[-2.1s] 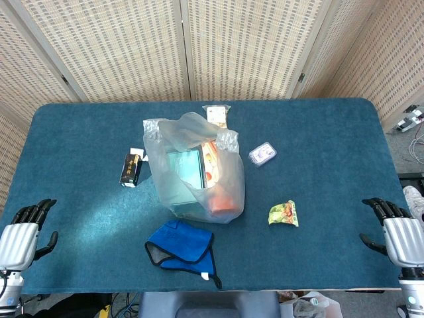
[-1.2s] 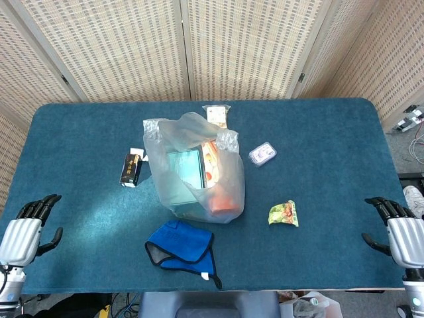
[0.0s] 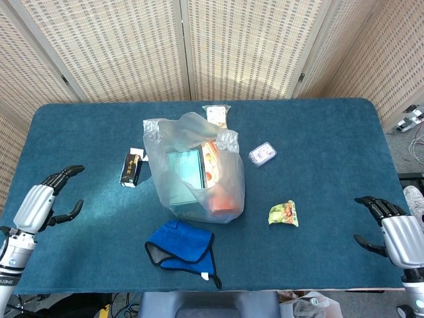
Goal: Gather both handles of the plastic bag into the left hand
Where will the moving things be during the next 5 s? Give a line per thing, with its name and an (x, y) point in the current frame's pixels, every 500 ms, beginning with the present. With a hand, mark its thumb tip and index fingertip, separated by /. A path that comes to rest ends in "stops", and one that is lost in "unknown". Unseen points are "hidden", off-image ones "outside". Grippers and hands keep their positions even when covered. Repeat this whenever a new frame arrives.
left robot hand: (81, 201)/(84, 168) (99, 188)/(106, 154) (115, 172)/(127, 140) (128, 170)/(143, 144) (142, 175)/(159, 162) (144, 166)/(160, 154) (151, 166)/(170, 149) (161, 162)/(182, 142) (168, 161)/(189, 140) (172, 162)/(194, 141) (176, 163)/(197, 144)
right robot hand: (355, 236)/(355, 199) (350, 225)/(354, 179) (311, 196)/(307, 149) (295, 178)/(291, 129) (294, 176)/(290, 129) (296, 177)/(294, 128) (293, 175)/(289, 126) (277, 171)/(267, 123) (256, 162)/(242, 115) (231, 152)/(214, 107) (213, 145)/(193, 99)

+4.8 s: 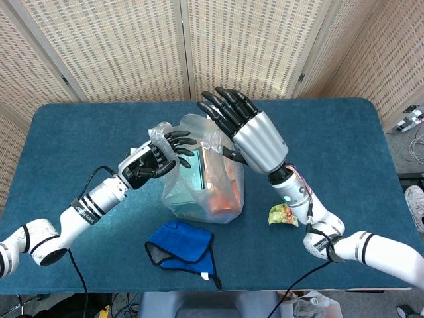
translucent plastic bag with groceries: (201, 171) (201, 173) (200, 176) (198, 178) stops
left robot hand: (174, 162)/(197, 142) (178, 165)/(198, 147) (178, 166)/(199, 148) (180, 164)/(203, 159) (182, 161)/(208, 168) (186, 159)/(213, 173) (183, 153)/(210, 172) (172, 144)/(204, 168) (166, 140)/(201, 159) (166, 142)/(206, 158) (169, 145)/(214, 154)
right robot hand: (217, 148)/(197, 103) (206, 141)/(187, 91) (205, 138)/(189, 89) (202, 138)/(185, 86) (198, 138)/(181, 83) (196, 139)/(177, 83) (198, 139)/(179, 83) (202, 139)/(186, 81) (202, 141)/(186, 83) (202, 138)/(186, 80) (199, 138)/(183, 78)

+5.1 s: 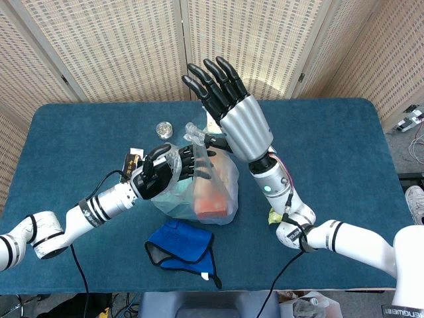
translucent plastic bag with groceries: (197, 180) (196, 182) (196, 183) (195, 185) (193, 187) stops
left robot hand: (170, 146)/(216, 154) (172, 143)/(215, 162) (176, 140)/(215, 170) (176, 145)/(219, 172) (174, 148)/(221, 166) (178, 146)/(222, 169) (178, 147)/(221, 173) (180, 147)/(221, 174) (178, 146)/(223, 162) (178, 145)/(224, 157) (172, 142)/(218, 151)
right robot hand: (199, 138)/(182, 77) (193, 144)/(173, 85) (191, 150)/(170, 91) (184, 148)/(158, 88) (184, 143)/(157, 81) (190, 142)/(163, 81) (193, 146)/(163, 85) (196, 160)/(166, 91) (200, 170)/(169, 101) (203, 174)/(177, 109) (222, 176)/(199, 112)

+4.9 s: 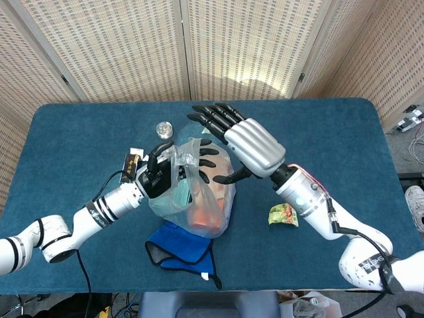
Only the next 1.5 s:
translucent plastic bag with groceries: (195, 189) (195, 187) (195, 185) (185, 177)
left robot hand: (173, 142)/(219, 152) (168, 138)/(214, 144) (179, 147)/(209, 137) (169, 138)/(185, 132)
right robot hand: (214, 178)/(187, 116) (256, 167)/(247, 95) (305, 172)/(312, 104) (335, 207)/(338, 148)

